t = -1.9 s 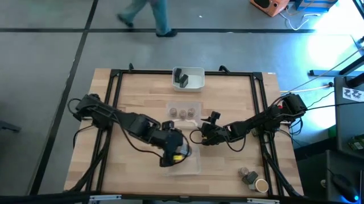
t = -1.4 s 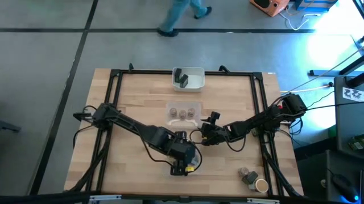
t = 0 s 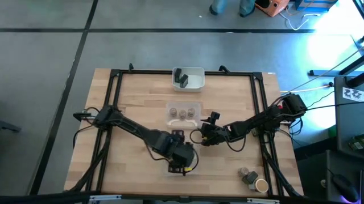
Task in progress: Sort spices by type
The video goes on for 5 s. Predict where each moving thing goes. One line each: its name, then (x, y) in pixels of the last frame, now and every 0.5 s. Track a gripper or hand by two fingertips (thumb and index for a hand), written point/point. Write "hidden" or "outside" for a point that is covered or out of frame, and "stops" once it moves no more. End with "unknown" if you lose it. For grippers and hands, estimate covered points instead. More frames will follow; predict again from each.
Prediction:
robot's left gripper: (184, 145)/(183, 159) (158, 142)/(158, 157) (163, 158)/(163, 173) (168, 164)/(167, 179) (169, 161)/(169, 177) (170, 160)/(169, 175) (171, 158)/(171, 173) stops
robot's right gripper: (198, 128)/(200, 120) (200, 133)/(202, 125) (216, 163)/(216, 153) (235, 180)/(236, 169) (248, 185)/(252, 175) (255, 185)/(260, 177) (263, 183)/(268, 175) (258, 185)/(263, 176) (256, 188)/(265, 174) (258, 192)/(265, 177) (257, 193)/(264, 178)

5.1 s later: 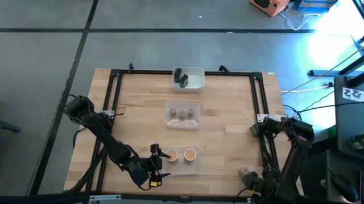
white canister with tan lid: hidden hidden hidden (229, 188) (207, 185) (185, 177) (180, 171) (181, 169) stops
robot's left gripper: (171, 158)/(171, 173) (171, 158)/(171, 173) (171, 158)/(171, 173) (171, 158)/(171, 173) (170, 159)/(170, 175) (159, 160)/(159, 176) (156, 155)/(157, 170) stops
robot's right gripper: (257, 194)/(264, 178) (257, 191)/(262, 180) (258, 192)/(263, 181) (246, 196)/(251, 183) (215, 189)/(217, 175) (194, 180)/(194, 166) (187, 175)/(187, 161) (187, 172)/(187, 160) (186, 173)/(186, 160) (185, 176)/(185, 160) (206, 179)/(207, 162)

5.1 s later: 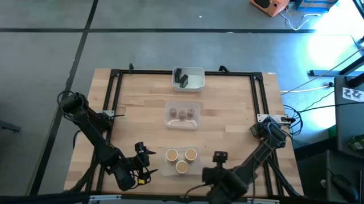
robot's left gripper: (157, 154)/(158, 169) (157, 155)/(159, 170) (157, 155)/(159, 170) (158, 155)/(159, 170) (158, 155)/(159, 170) (158, 155)/(159, 170) (159, 152)/(161, 167) (160, 142)/(161, 156) (152, 131)/(154, 145) (153, 125)/(155, 138) (156, 121)/(157, 134)
robot's right gripper: (212, 178)/(214, 161) (228, 172)/(233, 158) (239, 169)/(247, 157) (240, 173)/(249, 162) (242, 174)/(249, 165) (239, 173)/(243, 166) (219, 154)/(222, 147) (198, 127)/(200, 120) (188, 121)/(189, 114) (189, 124)/(190, 118) (191, 123)/(193, 114)

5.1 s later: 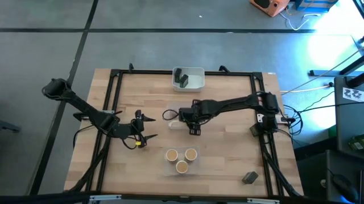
robot's right gripper: (192, 124)/(193, 114) (210, 125)/(213, 115) (239, 121)/(246, 114) (244, 128)/(252, 122) (254, 128)/(255, 127) (262, 128)/(262, 128) (260, 127)/(260, 127) (248, 124)/(248, 124) (244, 119)/(244, 119) (241, 123)/(248, 118) (237, 128)/(246, 120)

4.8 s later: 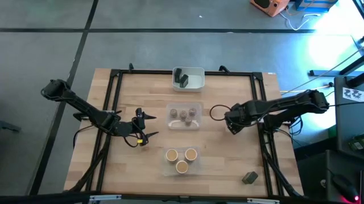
dark green spice box: hidden hidden hidden (212, 99) (198, 79) (193, 66) (195, 71) (195, 75) hidden (197, 76) (197, 76)
black handheld camera: hidden hidden hidden hidden hidden (207, 194) (204, 187) (202, 186) (201, 186) hidden hidden
human hand: outside outside outside outside outside (213, 195)/(218, 190) (211, 188)/(216, 182) (208, 186)/(214, 180) (208, 185)/(213, 178) outside outside
robot's left gripper: (157, 119)/(159, 132) (157, 119)/(159, 132) (157, 119)/(159, 132) (157, 118)/(158, 132) (157, 110)/(159, 123) (158, 104)/(159, 117) (158, 103)/(159, 115) (158, 103)/(159, 116) (158, 103)/(159, 116) (158, 103)/(159, 116) (159, 111)/(159, 124)
robot's right gripper: (236, 127)/(247, 118) (237, 127)/(244, 122) (233, 123)/(236, 120) (214, 102)/(217, 98) (202, 82)/(205, 78) (196, 69)/(198, 64) (196, 74)/(198, 70) (195, 76)/(197, 72) (195, 77)/(197, 70) (197, 78)/(199, 70) (204, 108)/(205, 99)

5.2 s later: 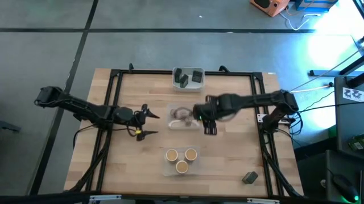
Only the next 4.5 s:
dark green spice box: (250, 178) (250, 178) hidden hidden (250, 178) (250, 178) (246, 177) (235, 158) (221, 128) (213, 102)
robot's left gripper: (160, 118)/(158, 131) (161, 127)/(158, 140) (168, 134)/(164, 148) (171, 138)/(167, 152) (170, 140)/(166, 153) (170, 140)/(166, 153) (170, 140)/(166, 153) (170, 140)/(166, 153) (169, 139)/(165, 153) (168, 127)/(166, 140)
robot's right gripper: (205, 122)/(206, 113) (219, 151)/(221, 142) (236, 173)/(239, 163) (252, 184)/(250, 174) (253, 184)/(249, 175) (254, 183)/(250, 174) (250, 180)/(248, 176) (237, 168)/(237, 163) (223, 132)/(223, 127) (214, 101)/(215, 97)

